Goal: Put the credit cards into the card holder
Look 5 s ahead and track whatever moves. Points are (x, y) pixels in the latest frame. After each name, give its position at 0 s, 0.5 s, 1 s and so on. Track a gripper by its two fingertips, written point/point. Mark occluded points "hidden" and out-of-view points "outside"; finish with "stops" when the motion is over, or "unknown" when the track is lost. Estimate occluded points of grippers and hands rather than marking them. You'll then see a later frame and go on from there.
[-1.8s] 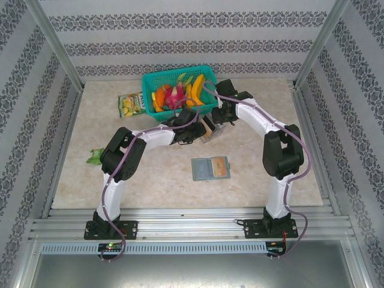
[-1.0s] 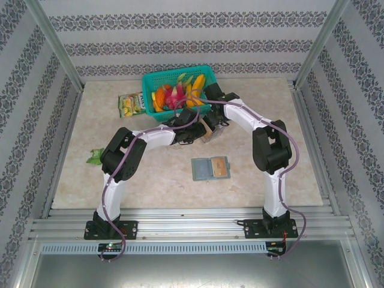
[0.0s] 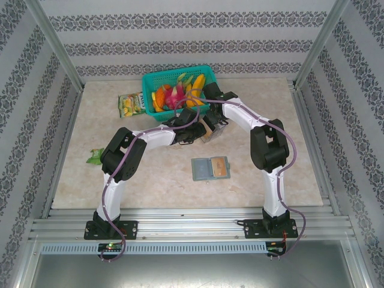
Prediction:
white card with black stripe: (214, 121) (214, 121) (214, 121) (213, 119) (212, 115) (215, 115) (223, 127) (214, 159) (212, 165) (208, 167) (206, 167)
robot's left gripper: (196, 136)/(203, 132) (196, 136)/(203, 132) (196, 136)/(203, 132) (196, 136)/(203, 132) (196, 136)/(203, 132) (196, 136)/(202, 133) (191, 140)/(199, 136) (195, 164)/(200, 162) (193, 166)/(199, 164) stops
robot's right gripper: (217, 119)/(224, 116) (218, 119)/(225, 116) (218, 118)/(224, 115) (219, 116)/(224, 114) (220, 115)/(222, 114) (219, 113)/(219, 113) (225, 128)/(225, 128) (217, 160)/(217, 160) (217, 164)/(217, 164) (214, 165)/(214, 165) (213, 167)/(213, 167)

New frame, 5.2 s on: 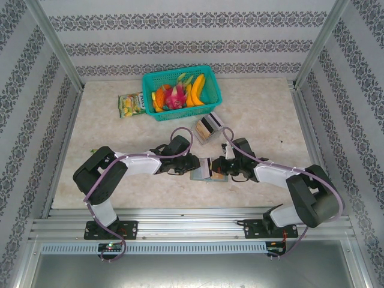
robot's left gripper: (194, 167)/(199, 166) (194, 168)/(199, 166) (194, 168)/(199, 166) (194, 167)/(199, 166) (190, 163)/(196, 161) (193, 161)/(201, 159) (201, 165)/(208, 164) stops
robot's right gripper: (211, 168)/(211, 168) (210, 170)/(212, 171) (208, 170)/(212, 171) (203, 170)/(208, 172) (222, 163)/(229, 165) (228, 172)/(234, 173) (225, 172)/(230, 173) (232, 172)/(236, 173) (228, 168)/(234, 170) (231, 172)/(233, 173) (232, 171)/(237, 173)

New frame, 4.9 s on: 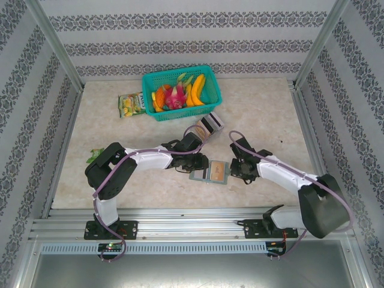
robot's right gripper: (236, 173)/(239, 174) (229, 172)/(231, 172) (236, 172)/(236, 172) (239, 171)/(244, 175) (233, 172)/(237, 173) (233, 171)/(235, 172) (244, 171)/(244, 171) (232, 174)/(234, 175) (233, 173)/(233, 173) (241, 165)/(245, 168) (234, 169)/(238, 170)

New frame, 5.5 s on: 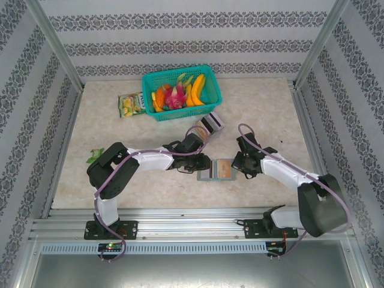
white card with black stripe: (207, 169) (207, 169) (207, 169) (207, 169) (207, 169) (207, 169) (206, 170) (204, 170) (201, 171) stops
grey-green folding card holder: (216, 170) (216, 170) (216, 170) (216, 170) (216, 170) (216, 171) (215, 171) (214, 171) (210, 172) stops
robot's left gripper: (203, 167)/(208, 166) (203, 167)/(208, 166) (203, 167)/(208, 166) (203, 167)/(208, 166) (203, 167)/(208, 166) (203, 167)/(208, 166) (203, 167)/(208, 166) (201, 168)/(207, 167) (191, 164)/(199, 163) (188, 170)/(197, 168) (188, 170)/(197, 167)
robot's right gripper: (240, 167)/(240, 167) (241, 164)/(247, 168) (230, 165)/(237, 168) (229, 166)/(236, 168) (238, 167)/(245, 169) (230, 166)/(236, 168) (239, 167)/(245, 169) (237, 170)/(244, 173) (239, 171)/(239, 171) (229, 168)/(229, 168) (223, 167)/(223, 167)

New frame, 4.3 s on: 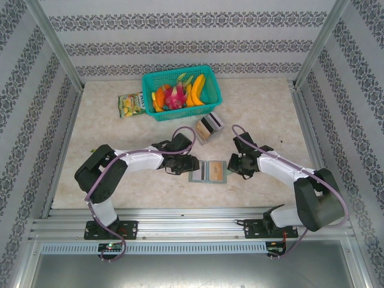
grey-green folding card holder: (208, 172) (208, 172) (209, 172) (211, 171) (215, 171) stops
robot's left gripper: (188, 170)/(197, 168) (187, 169)/(197, 167) (191, 169)/(198, 166) (202, 163)/(209, 160) (214, 166)/(221, 163) (216, 167)/(222, 164) (213, 165)/(218, 163) (211, 167)/(213, 166) (210, 170)/(213, 169) stops
robot's right gripper: (234, 169)/(234, 169) (224, 167)/(224, 167) (223, 167)/(223, 167) (223, 167)/(223, 167) (230, 166)/(231, 167) (226, 166)/(227, 166) (222, 168)/(223, 168) (222, 168)/(223, 168) (220, 167)/(222, 168) (216, 165)/(221, 166) (222, 165)/(222, 165)

